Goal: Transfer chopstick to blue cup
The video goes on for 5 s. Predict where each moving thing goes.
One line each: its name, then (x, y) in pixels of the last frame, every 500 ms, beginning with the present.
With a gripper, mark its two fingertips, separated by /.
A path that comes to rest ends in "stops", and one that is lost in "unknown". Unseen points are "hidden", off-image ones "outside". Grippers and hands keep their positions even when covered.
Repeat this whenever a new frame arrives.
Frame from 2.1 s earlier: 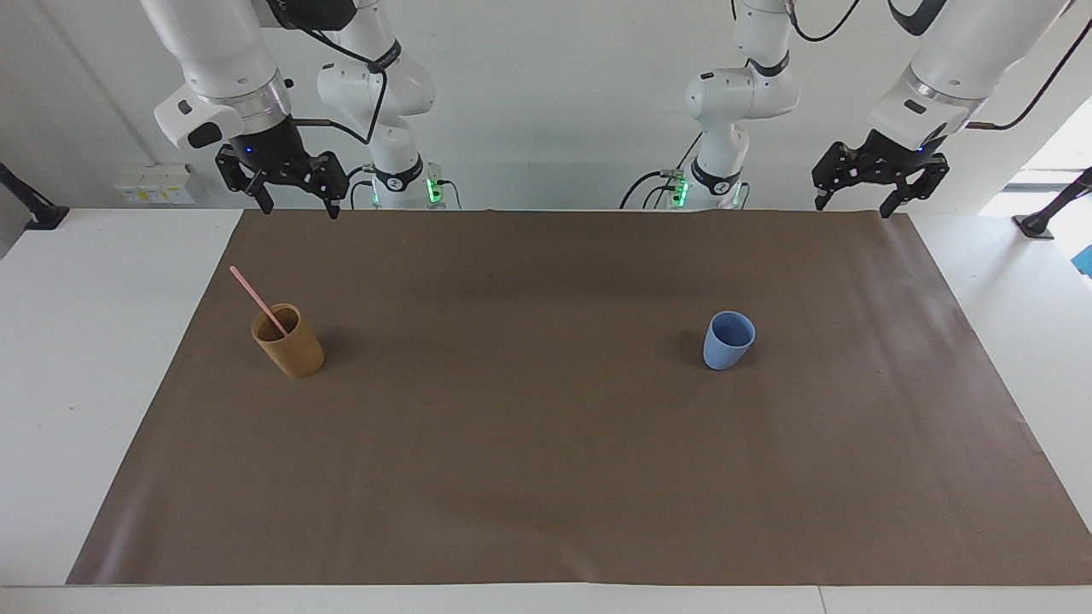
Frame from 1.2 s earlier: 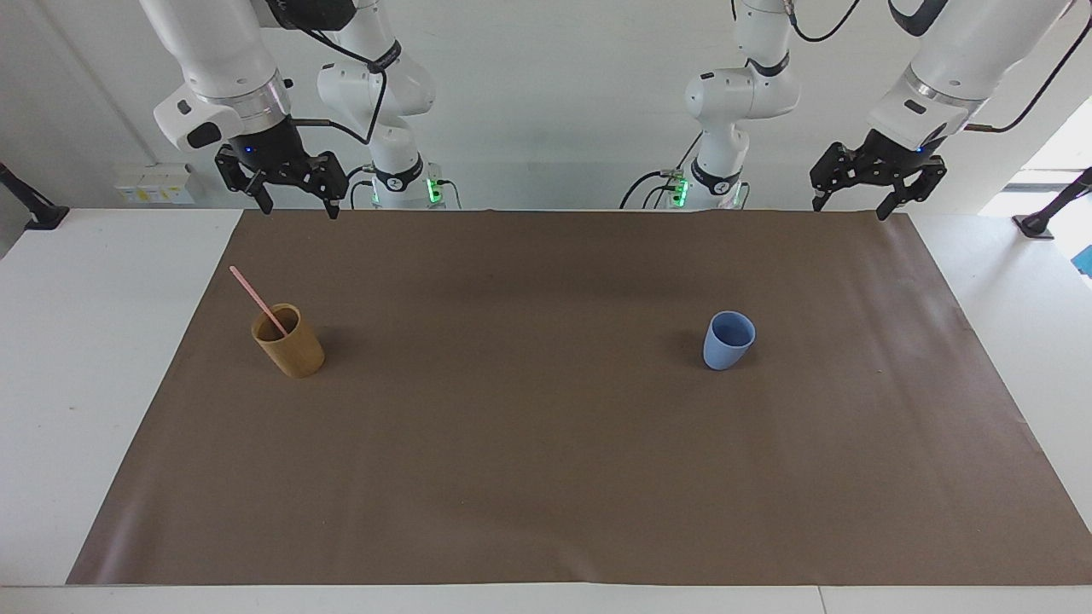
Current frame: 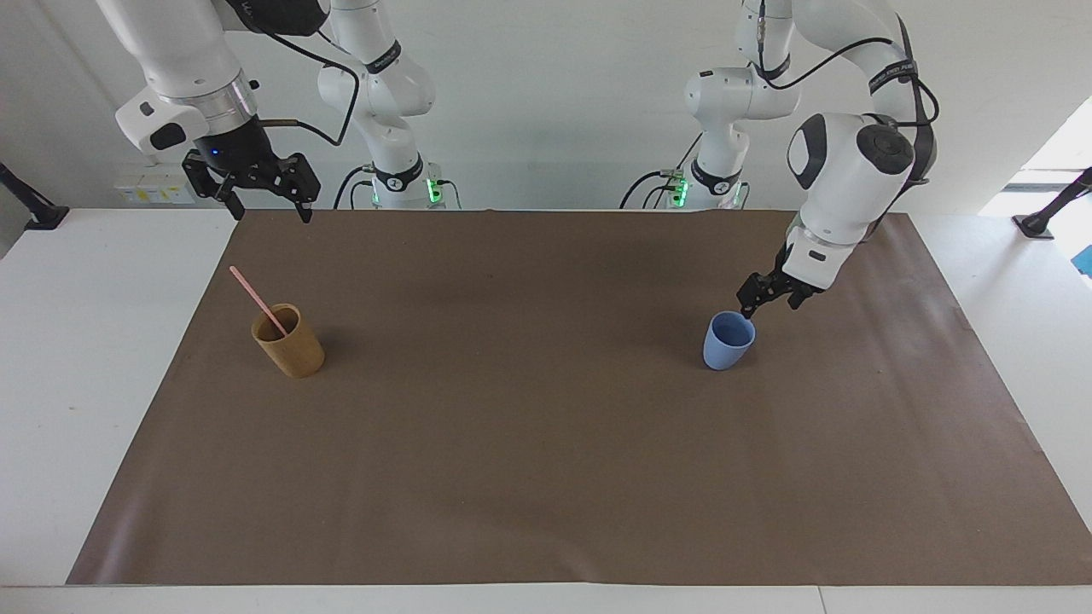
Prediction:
blue cup: (729, 339) (729, 339) (729, 340) (729, 343) (670, 310) (580, 305) (548, 318) stops
pink chopstick: (268, 312) (268, 312) (268, 312) (268, 312) (268, 312) (268, 312) (268, 312) (268, 312) (268, 316) (261, 312) (249, 298)
robot's left gripper: (749, 317)/(792, 308) (733, 337)/(772, 323) (738, 339)/(758, 332) (747, 340)/(749, 339) (693, 308)/(695, 308) (598, 306)/(601, 306) (565, 319)/(568, 319) (556, 321)/(558, 321) (557, 323)/(559, 323) (559, 326)/(562, 326) (546, 325)/(575, 326)
robot's right gripper: (243, 215)/(306, 218) (245, 216)/(308, 218) (244, 216)/(307, 218) (244, 216)/(307, 218) (239, 216)/(301, 219) (224, 238)/(287, 234) (196, 263)/(249, 255) (214, 278)/(256, 275) (241, 283)/(250, 282) (246, 284)/(251, 284) (222, 254)/(226, 254)

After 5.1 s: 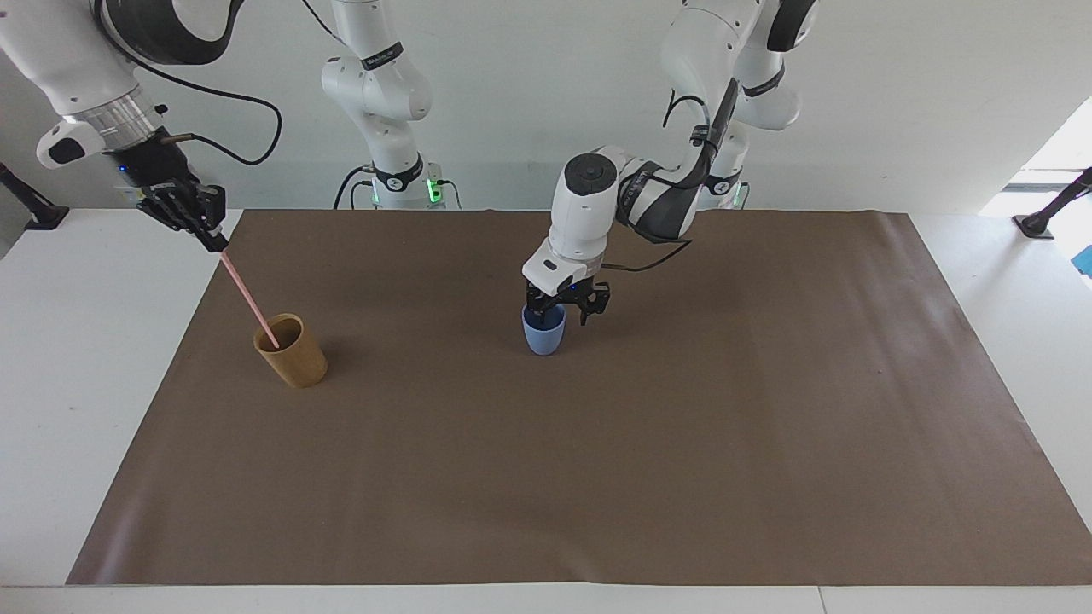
pink chopstick: (247, 297) (297, 273) (424, 261) (511, 268) (534, 271) (534, 276) (531, 279) (529, 285) (531, 297) stops
robot's left gripper: (543, 324)/(579, 325) (578, 317)/(627, 314) (680, 300)/(732, 295) (771, 281)/(825, 281) (807, 237)/(864, 239) (821, 206)/(881, 208) (822, 205)/(882, 209) (823, 204)/(883, 208) stops
robot's right gripper: (217, 249)/(222, 248) (271, 226)/(277, 228) (409, 215)/(412, 217) (498, 221)/(501, 223) (523, 227)/(526, 230) (520, 232)/(524, 234) (519, 233)/(523, 235) (517, 233)/(523, 236) (511, 235)/(519, 239) (424, 252)/(468, 257) (336, 237)/(394, 241)

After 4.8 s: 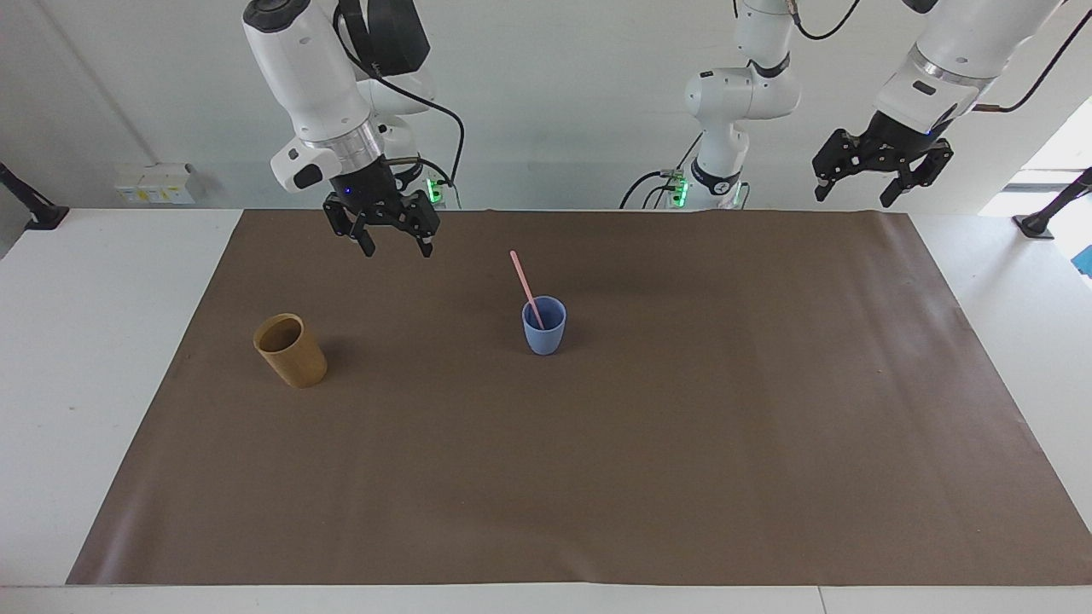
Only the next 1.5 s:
robot's right gripper: (370, 252)/(424, 253) (323, 219)/(383, 225) (308, 234)/(369, 232) (315, 238)/(376, 234)

